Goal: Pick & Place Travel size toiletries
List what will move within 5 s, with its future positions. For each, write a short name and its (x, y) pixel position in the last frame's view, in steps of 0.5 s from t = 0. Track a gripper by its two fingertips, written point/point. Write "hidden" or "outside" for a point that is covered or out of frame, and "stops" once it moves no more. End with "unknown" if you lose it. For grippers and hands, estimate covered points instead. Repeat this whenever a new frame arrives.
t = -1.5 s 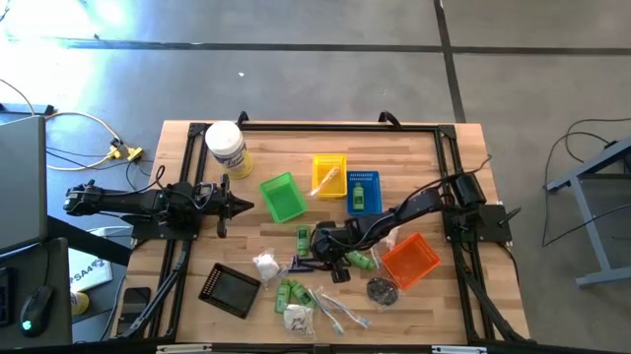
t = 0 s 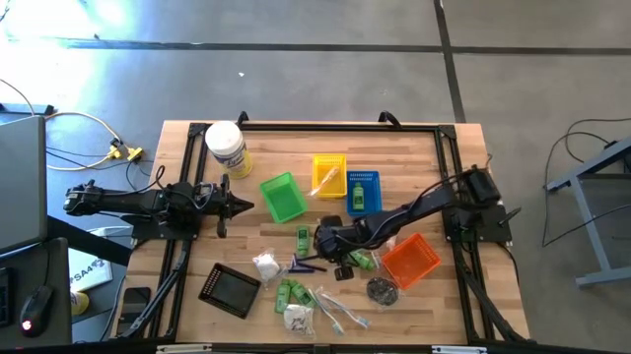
blue disposable razor: (307, 259) (334, 223) (361, 188) (372, 187) (384, 187) (369, 188) (316, 190) (281, 192) (279, 195) stops
robot's right gripper: (321, 257)/(321, 256) (322, 240)/(322, 239) (367, 192)/(366, 190) (391, 193)/(390, 192) (390, 195)/(390, 194) (375, 186)/(375, 185) (316, 191)/(316, 190) (293, 199)/(293, 198) (290, 195)/(290, 194) (290, 203)/(291, 202) (285, 206)/(289, 199)

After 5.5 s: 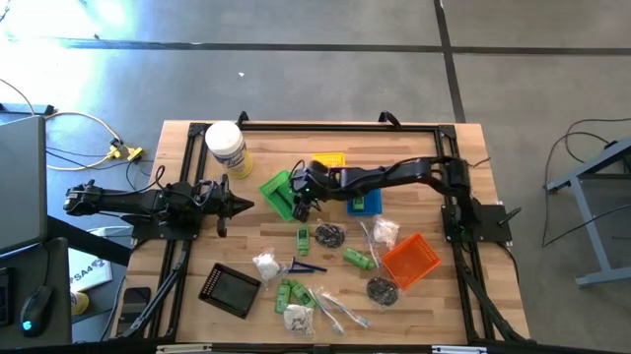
robot's left gripper: (254, 205)/(254, 205) (254, 206)/(254, 206) (254, 206)/(254, 206) (254, 205)/(254, 205) (254, 207)/(254, 207) (254, 206)/(254, 206) (252, 206)/(252, 206) (269, 208)/(269, 209) (287, 239)/(282, 253) (289, 252)/(282, 268) (287, 260)/(279, 274)
robot's right gripper: (292, 197)/(295, 189) (318, 188)/(318, 188) (366, 197)/(366, 197) (374, 201)/(374, 201) (375, 207)/(375, 207) (384, 210)/(384, 210) stops

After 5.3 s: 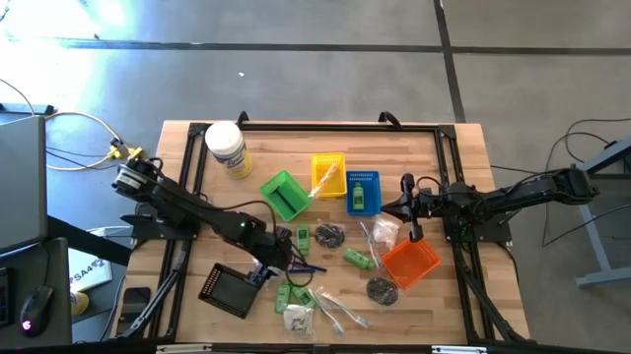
clear bag of white cotton: (267, 267) (267, 267) (268, 267) (270, 265) (264, 251) (238, 237) (232, 240) hidden hidden hidden hidden
robot's left gripper: (286, 262)/(277, 276) (285, 260)/(278, 272) (280, 265)/(280, 265) (289, 261)/(289, 261) (273, 255)/(273, 255) (239, 235)/(239, 235) (233, 230)/(233, 230) (245, 273)/(245, 273) (244, 283)/(244, 283) stops

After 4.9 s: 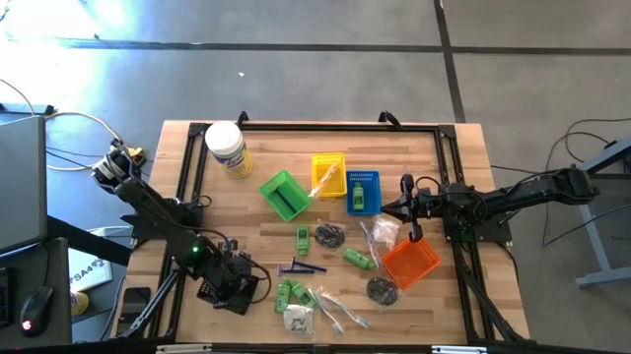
robot's left gripper: (241, 281)/(241, 281) (240, 277)/(240, 286) (237, 278)/(237, 291) (251, 268)/(249, 281) (254, 223)/(254, 223) (255, 212)/(255, 212) stops
robot's right gripper: (380, 209)/(380, 209) (380, 209)/(380, 209) (380, 209)/(380, 209) (380, 209)/(380, 209) (380, 209)/(380, 209) (380, 209)/(380, 209) (379, 202)/(379, 202) (367, 204)/(367, 204) (332, 216)/(332, 215) (320, 239)/(321, 226) (321, 235)/(323, 221)

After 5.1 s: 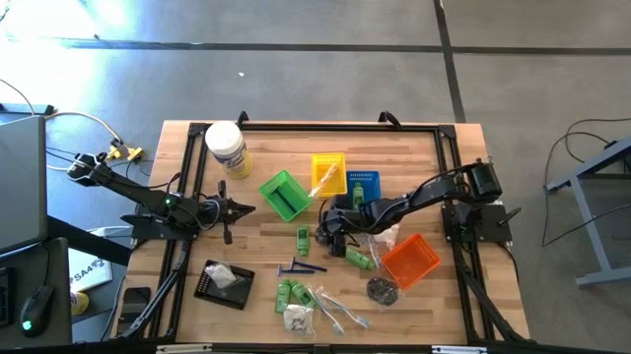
clear bag of dark hair ties: (330, 235) (327, 235) (325, 235) (329, 231) (365, 220) (402, 224) (416, 234) (415, 248) (414, 257) stops
robot's right gripper: (321, 237)/(323, 223) (320, 237)/(321, 226) (318, 233)/(318, 233) (320, 230)/(320, 230) (369, 217)/(369, 217) (407, 223)/(407, 223) (412, 224)/(412, 224) (408, 242)/(408, 242) (412, 258)/(412, 258) stops

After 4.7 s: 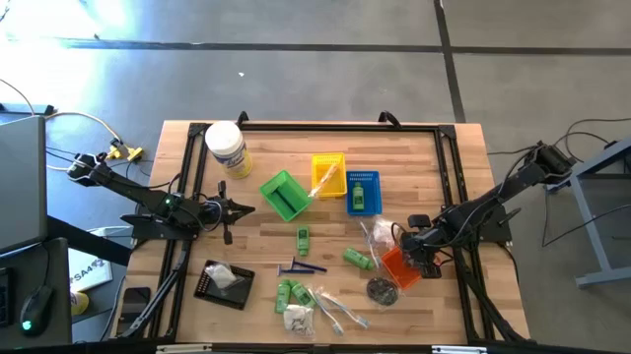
robot's right gripper: (410, 258)/(410, 256) (410, 264)/(408, 258) (410, 269)/(409, 267) (419, 238)/(419, 238) (412, 235)/(412, 235) (405, 239)/(405, 239) (402, 237)/(402, 236) (400, 231)/(400, 231) (386, 223)/(386, 223) (357, 244)/(357, 242) (351, 264)/(354, 248)

